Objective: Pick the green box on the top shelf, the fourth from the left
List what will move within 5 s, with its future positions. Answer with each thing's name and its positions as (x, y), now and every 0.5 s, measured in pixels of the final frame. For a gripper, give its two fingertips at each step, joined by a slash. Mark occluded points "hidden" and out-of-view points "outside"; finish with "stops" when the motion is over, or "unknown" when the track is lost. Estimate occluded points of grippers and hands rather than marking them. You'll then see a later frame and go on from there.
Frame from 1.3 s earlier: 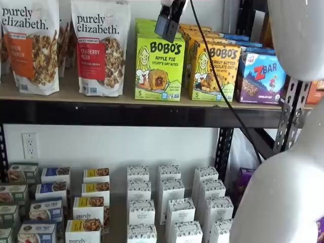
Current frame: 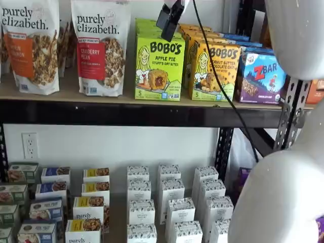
gripper: (166, 41)/(160, 28) (168, 44)/(163, 31) (171, 50)/(165, 35) (172, 56)/(166, 41) (170, 60)/(167, 44) (170, 62)/(168, 46) (169, 61)/(168, 47) (168, 61)/(168, 49) (167, 61)/(168, 50) (170, 59)/(170, 48) (174, 57)/(174, 46)

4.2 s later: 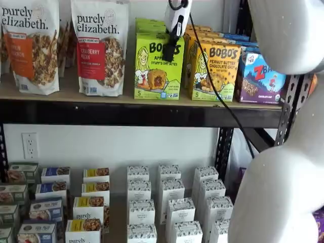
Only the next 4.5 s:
green Bobo's apple pie box: (158, 66) (163, 66) (168, 66) (174, 69) (180, 71) (188, 75) (193, 84) (196, 89) (199, 92) (201, 95)
gripper: (167, 61)/(168, 50) (171, 58)/(172, 47) (176, 56)/(175, 45) (181, 56)/(180, 45) (187, 56)/(185, 45) (195, 59)/(192, 48) (200, 68)/(197, 56) (203, 73)/(200, 61) (206, 77)/(203, 64) (209, 79)/(206, 66)

